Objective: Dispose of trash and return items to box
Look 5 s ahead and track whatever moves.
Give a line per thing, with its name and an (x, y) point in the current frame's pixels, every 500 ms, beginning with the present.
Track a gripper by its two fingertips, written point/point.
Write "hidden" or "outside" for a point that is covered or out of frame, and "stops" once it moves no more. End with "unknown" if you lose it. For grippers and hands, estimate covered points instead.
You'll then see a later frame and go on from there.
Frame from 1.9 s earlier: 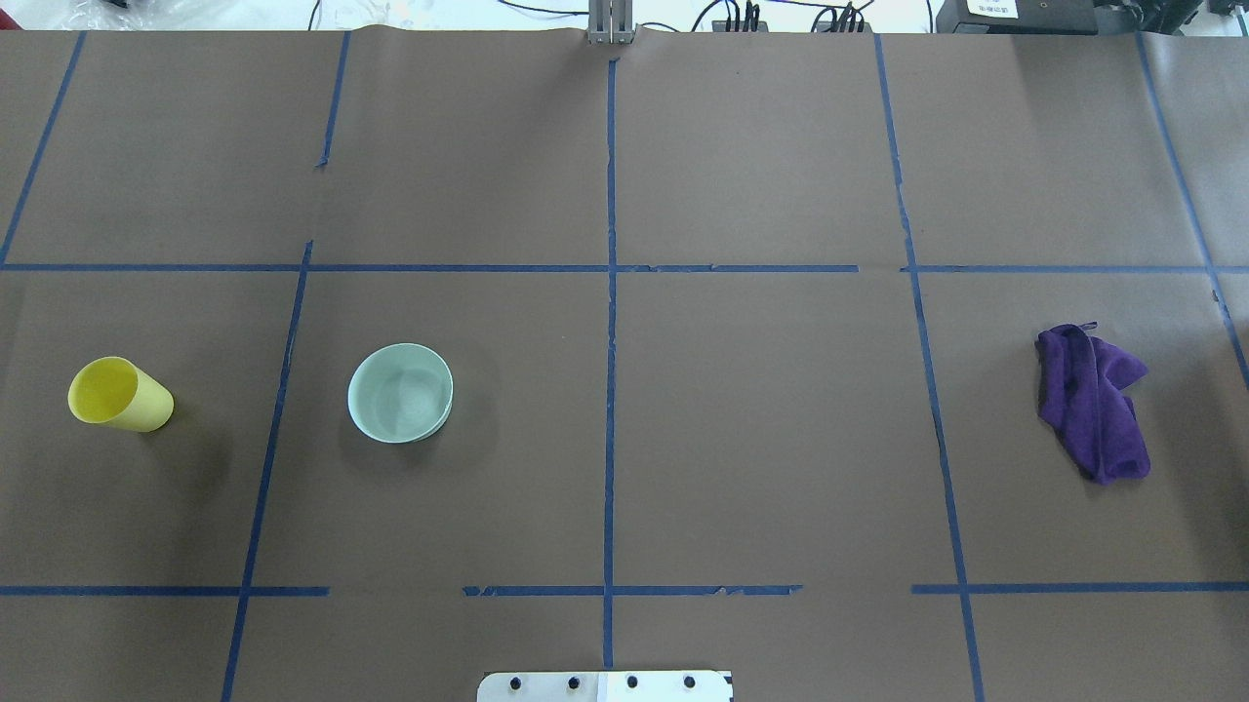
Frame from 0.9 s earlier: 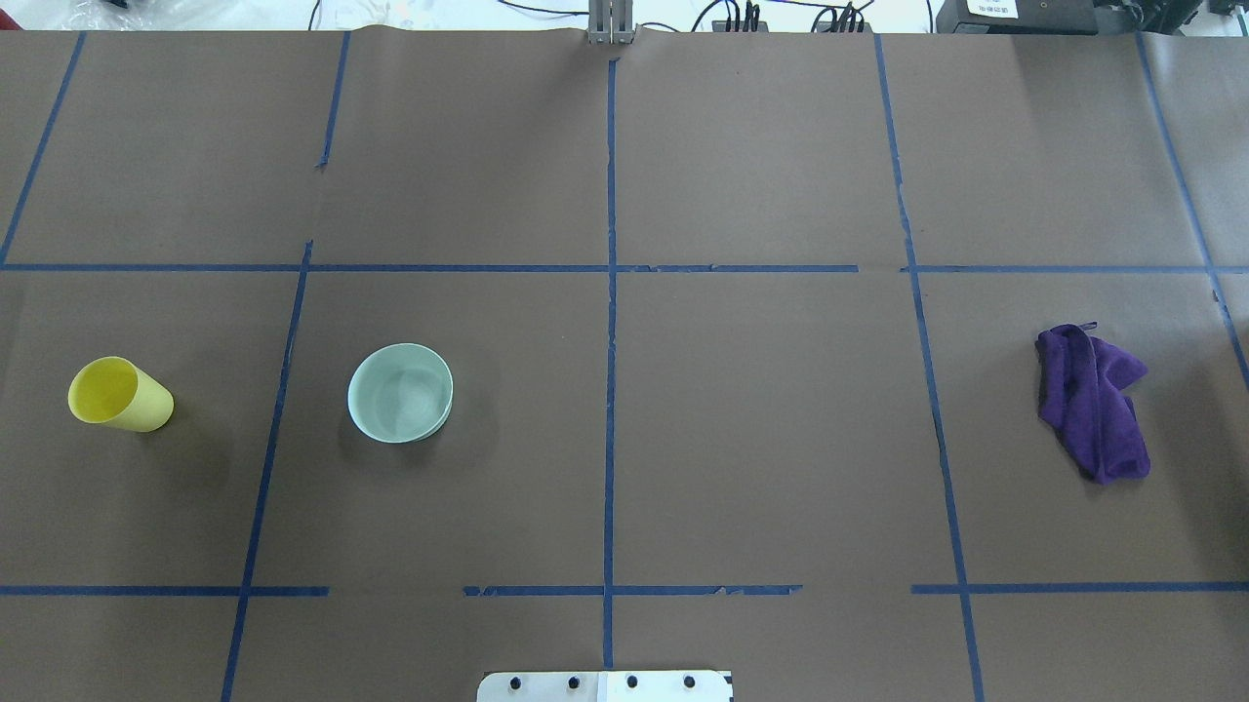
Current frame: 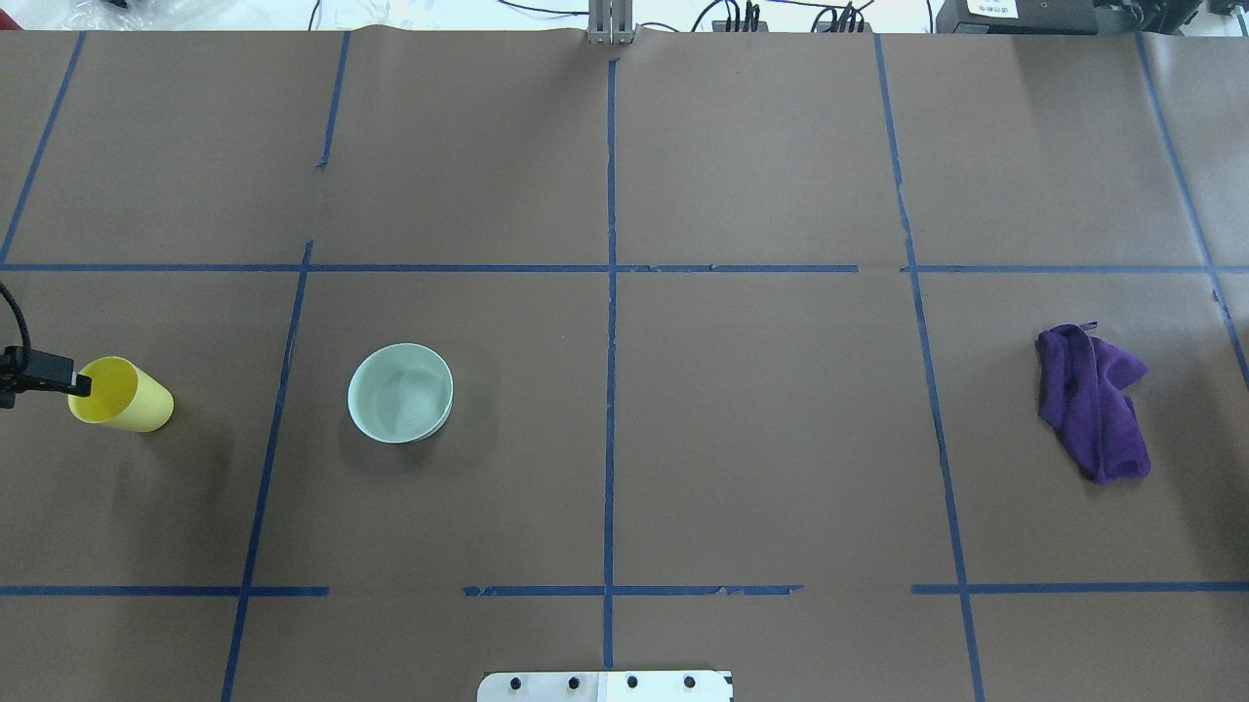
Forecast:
yellow cup: (121, 396) (121, 396) (129, 391) (120, 380) (71, 354) (29, 331) hidden hidden hidden hidden hidden
robot's left gripper: (19, 399)/(88, 389) (51, 414)/(115, 403) (88, 408)/(104, 405) (114, 395)/(116, 394) (96, 388)/(98, 387) outside outside outside outside outside outside
robot's right gripper: outside outside outside outside outside (1238, 259)/outside (1178, 275)/outside (1151, 282)/(1228, 279) (1117, 314)/(1192, 312) (1067, 351)/(1135, 350) (1074, 374)/(1143, 373)

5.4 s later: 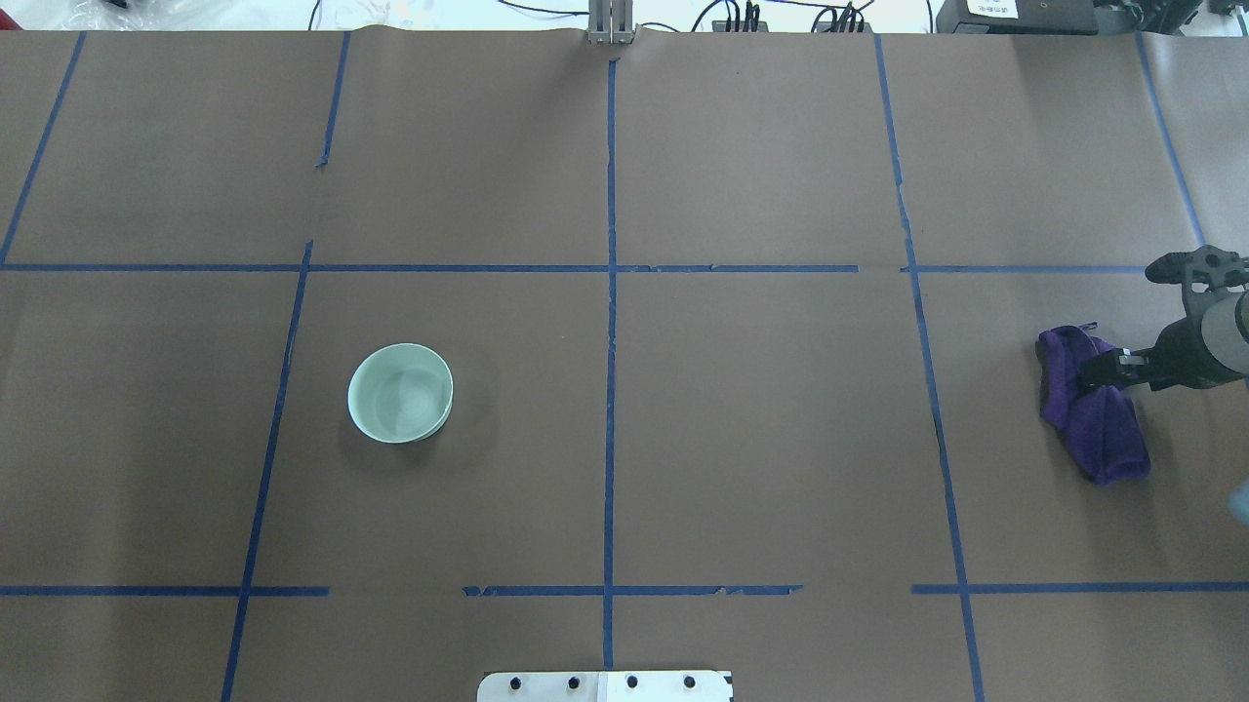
purple cloth: (1093, 402) (1100, 402) (1109, 373) (1145, 311) (1180, 254) (1213, 225) (1237, 211) hidden hidden hidden hidden
robot's left gripper: outside outside outside outside outside outside outside outside (37, 311)/(104, 297) (215, 369)/(276, 345) (331, 418)/(395, 392)
robot's right gripper: (1083, 382)/(1152, 380) (1094, 382)/(1120, 381) (1113, 352)/(1117, 352) (1156, 284)/(1161, 285) (1205, 230)/(1209, 231) (1244, 203)/(1247, 204) outside outside outside outside outside

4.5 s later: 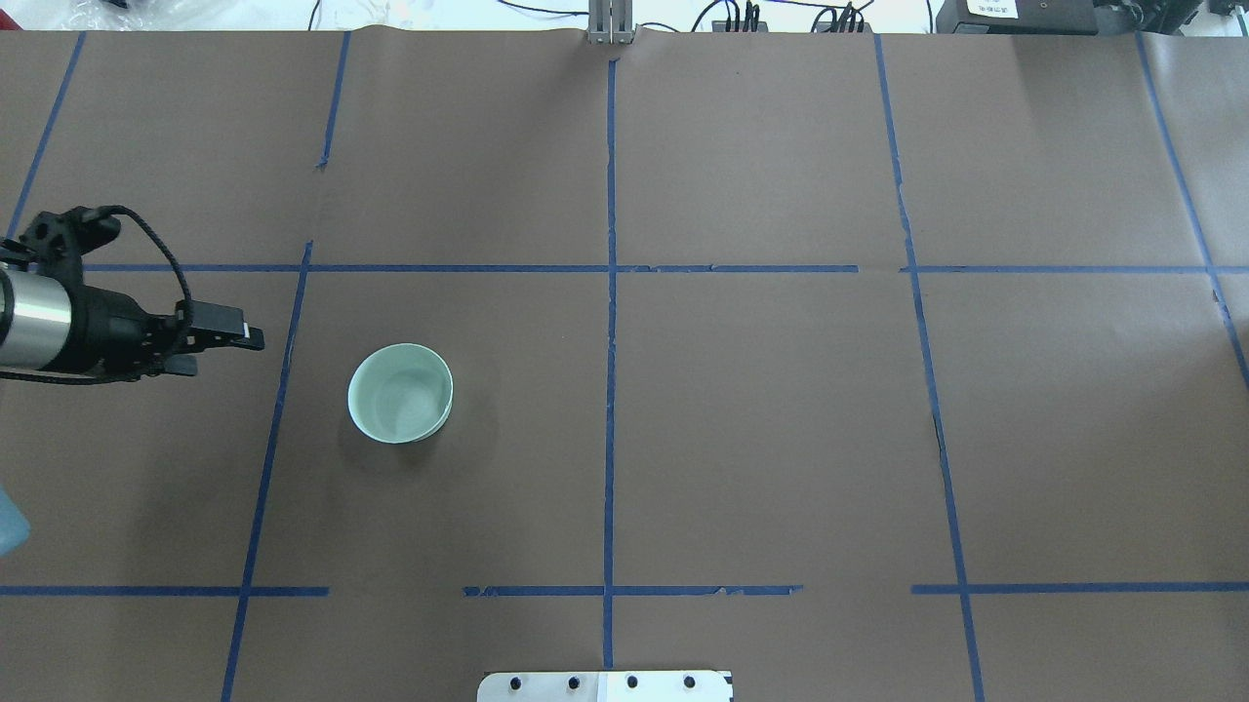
pale green bowl: (400, 394) (400, 394) (400, 394) (403, 397) (393, 369) (305, 302) hidden hidden hidden hidden hidden
robot's left gripper: (201, 364)/(263, 341) (327, 416)/(390, 390) (347, 426)/(407, 403) (366, 420)/(381, 414) (360, 392)/(362, 391) (273, 315)/(275, 315) (126, 269)/(128, 269) outside outside outside outside

